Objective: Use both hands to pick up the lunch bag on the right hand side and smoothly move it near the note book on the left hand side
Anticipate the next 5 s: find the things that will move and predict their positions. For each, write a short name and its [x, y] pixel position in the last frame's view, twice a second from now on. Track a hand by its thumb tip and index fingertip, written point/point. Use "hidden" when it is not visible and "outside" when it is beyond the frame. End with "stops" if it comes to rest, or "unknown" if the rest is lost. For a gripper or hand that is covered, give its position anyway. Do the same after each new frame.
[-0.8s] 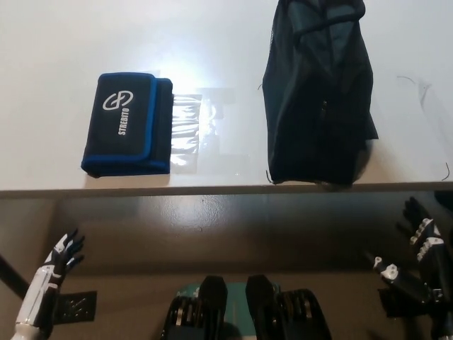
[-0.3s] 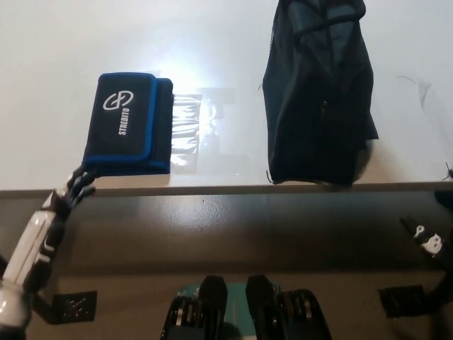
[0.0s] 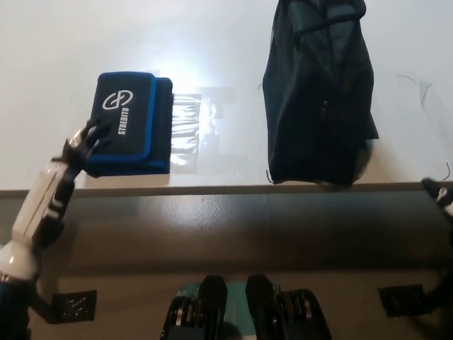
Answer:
dark lunch bag: [319, 89] [319, 89] [319, 89] [319, 89] [306, 89] [277, 89] [248, 89] [219, 89] [202, 88] [196, 86] [202, 89]
left robot hand: [68, 142]/[94, 120] [124, 82]/[153, 63] [174, 33]/[198, 25] [210, 20]/[223, 27] [232, 24]/[239, 34] [235, 32]/[241, 39] [213, 28]/[220, 32] [169, 19]/[181, 19] [151, 19]/[166, 16] [141, 13]/[156, 8] [140, 33]/[153, 28]
right robot hand: [424, 180]/[452, 127] [425, 113]/[452, 74] [419, 66]/[449, 35] [393, 57]/[424, 30] [358, 53]/[382, 31] [318, 50]/[336, 31] [287, 51]/[303, 32] [257, 51]/[272, 31] [236, 55]/[253, 30] [225, 52]/[239, 27] [233, 60]/[250, 28]

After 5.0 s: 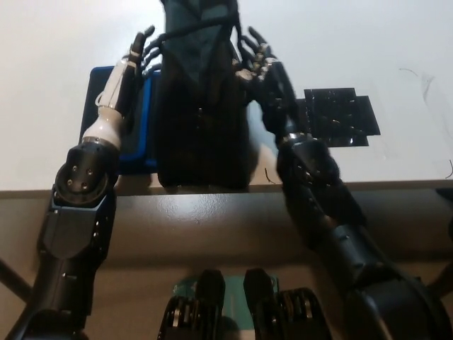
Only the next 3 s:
left robot hand: [140, 33]/[153, 28] [132, 82]/[145, 72] [100, 150]/[117, 128] [38, 214]/[62, 186] [42, 204]/[64, 179] [44, 202]/[67, 178] [45, 200]/[67, 176]
right robot hand: [233, 60]/[250, 28] [288, 78]/[325, 38] [355, 137]/[403, 90] [395, 229]/[447, 163] [367, 223]/[411, 165] [366, 224]/[408, 167] [365, 220]/[409, 161]

